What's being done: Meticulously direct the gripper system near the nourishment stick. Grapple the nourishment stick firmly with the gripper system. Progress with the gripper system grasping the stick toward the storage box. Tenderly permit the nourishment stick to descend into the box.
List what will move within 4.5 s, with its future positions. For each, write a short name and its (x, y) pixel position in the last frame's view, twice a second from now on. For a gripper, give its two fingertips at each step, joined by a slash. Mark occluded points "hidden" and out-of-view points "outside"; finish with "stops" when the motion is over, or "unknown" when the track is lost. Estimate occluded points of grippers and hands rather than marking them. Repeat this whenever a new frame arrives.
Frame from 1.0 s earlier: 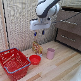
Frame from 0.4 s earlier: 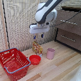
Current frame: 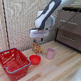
yellow snack bar box: (37, 49) (37, 49) (37, 49) (37, 49) (37, 47) (39, 39) (38, 32) (34, 27) (26, 29) (18, 40)
gripper: (42, 41)/(35, 42) (41, 45)/(34, 46) (40, 47)/(34, 48) (38, 47)/(35, 47) (38, 45)/(36, 45) (39, 37)/(37, 37) (38, 29)/(36, 29) (34, 24)/(32, 24) (26, 25)/(23, 25) (17, 35)/(14, 35)

